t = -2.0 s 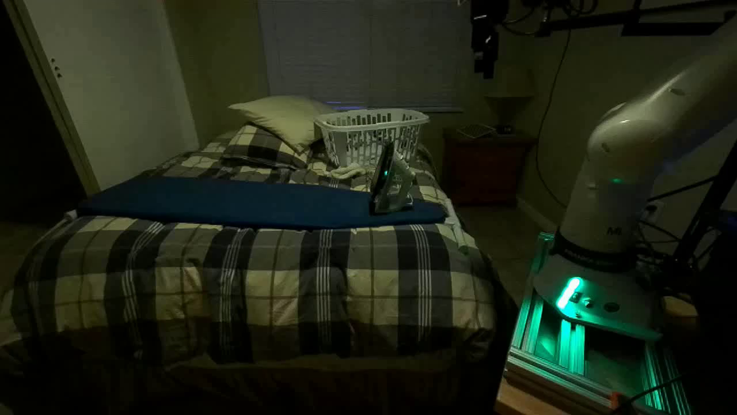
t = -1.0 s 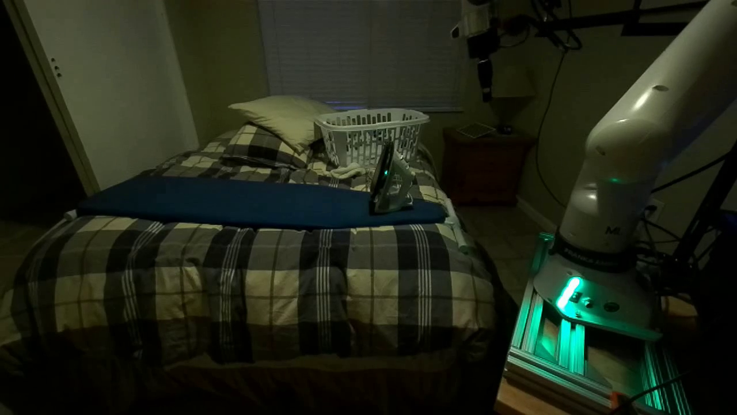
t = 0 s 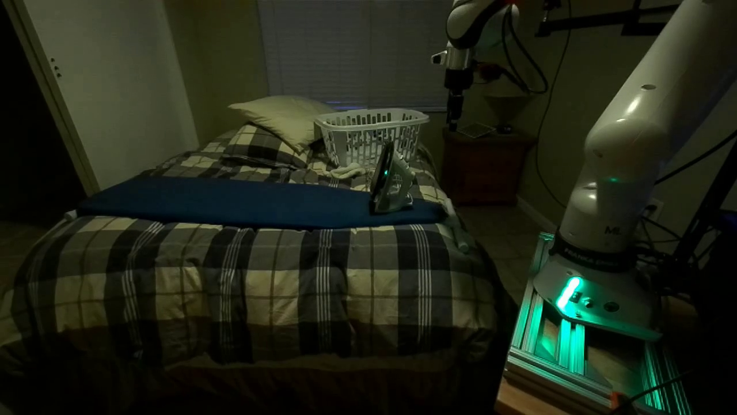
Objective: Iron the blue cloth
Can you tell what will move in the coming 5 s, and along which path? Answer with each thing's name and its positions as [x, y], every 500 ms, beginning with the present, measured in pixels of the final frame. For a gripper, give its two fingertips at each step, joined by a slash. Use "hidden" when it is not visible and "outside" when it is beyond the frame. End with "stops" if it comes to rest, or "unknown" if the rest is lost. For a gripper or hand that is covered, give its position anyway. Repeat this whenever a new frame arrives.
silver clothes iron: [390, 183] [390, 183] [390, 183] [390, 183] [390, 183] [391, 182] [392, 181] [393, 180] [375, 183] [362, 195] [362, 196]
gripper: [450, 122]/[452, 130] [431, 132]/[433, 143] [415, 142]/[418, 151] [412, 162]/[416, 168] [405, 172]/[408, 177] [400, 177]/[402, 180] [398, 174]/[400, 175] [398, 169]/[400, 170] [390, 163]/[394, 166] [383, 157]/[389, 162] [369, 150]/[376, 156]

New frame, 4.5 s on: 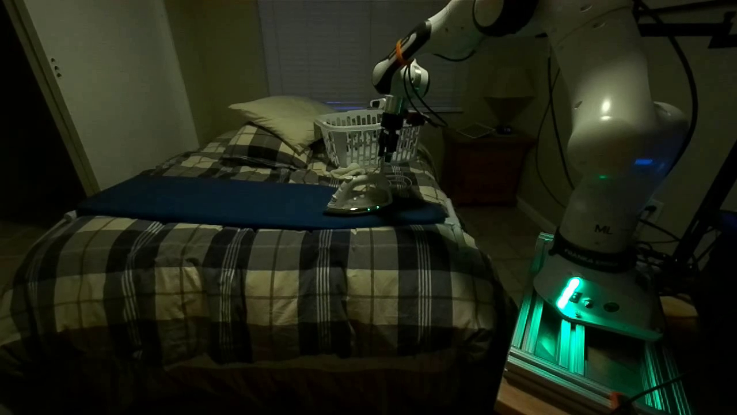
silver clothes iron: [362, 196] [362, 196] [362, 196] [362, 196] [362, 196] [364, 195] [371, 193] [378, 191] [385, 189] [386, 188] [375, 189]
gripper: [382, 156]/[388, 161] [368, 150]/[375, 156] [366, 165]/[373, 169] [366, 175]/[374, 178] [367, 178]/[371, 180] [368, 178]/[371, 180] [382, 176]/[385, 178] [407, 176]/[409, 177] [405, 173]/[406, 175] [394, 173]/[396, 174] [382, 173]/[384, 174]

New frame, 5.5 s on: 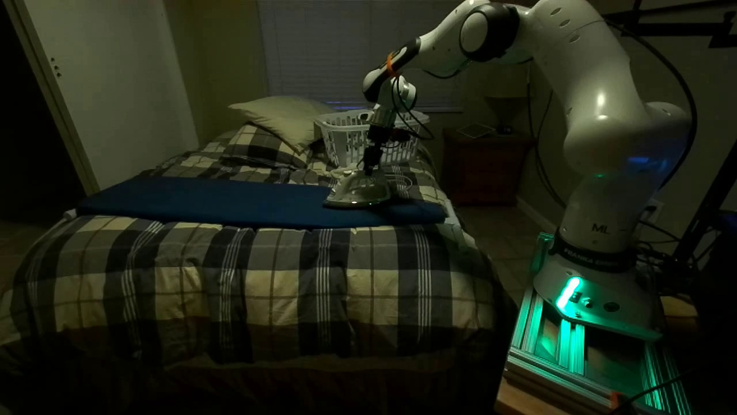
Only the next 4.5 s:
silver clothes iron: [360, 191] [357, 190] [365, 191] [382, 191] [385, 191] [370, 191] [362, 190] [356, 189] stops
gripper: [367, 174]/[370, 175] [362, 175]/[365, 176] [371, 175]/[374, 175] [389, 175]/[391, 176] [392, 176]/[394, 176] [377, 175]/[380, 176] [364, 174]/[367, 175] [357, 172]/[363, 174] [349, 151]/[356, 156] [358, 136]/[367, 141]

